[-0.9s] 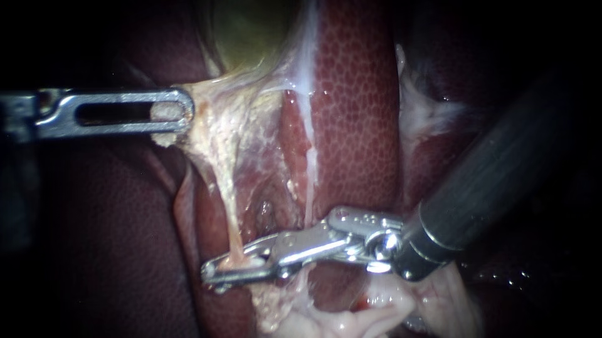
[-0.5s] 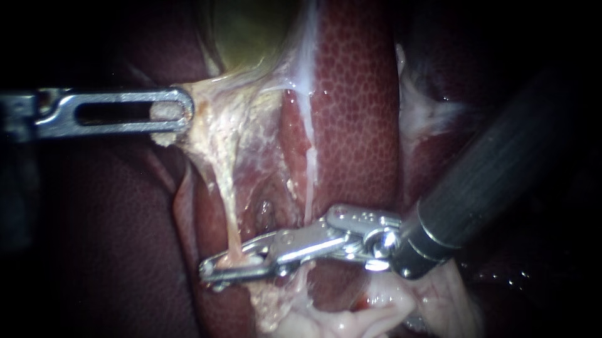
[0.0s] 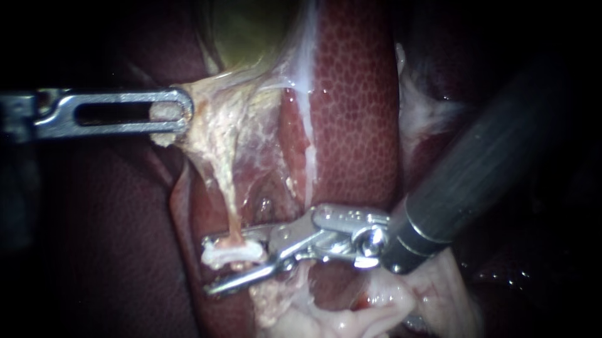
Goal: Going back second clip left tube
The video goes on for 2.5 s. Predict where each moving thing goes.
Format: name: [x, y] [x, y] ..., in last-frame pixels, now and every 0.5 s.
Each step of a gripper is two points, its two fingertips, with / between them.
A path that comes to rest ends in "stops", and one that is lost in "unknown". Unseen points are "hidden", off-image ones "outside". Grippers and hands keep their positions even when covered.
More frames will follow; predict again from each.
white surgical clip: [233, 253] [239, 253] [240, 254] [242, 255] [261, 255] [271, 254]
pale cystic duct tissue: [221, 161] [220, 161] [221, 162] [223, 163] [249, 173] [265, 178]
left gripper: [192, 109]/[188, 117] [190, 109]/[186, 117] [192, 109]/[188, 118] [193, 110]/[190, 118] [232, 122]/[228, 130] [256, 128]/[252, 136]
right gripper: [204, 240]/[206, 291] [235, 224]/[239, 276] [292, 197]/[300, 253] [350, 170]/[360, 230] [359, 166]/[370, 227] [357, 167]/[368, 229]

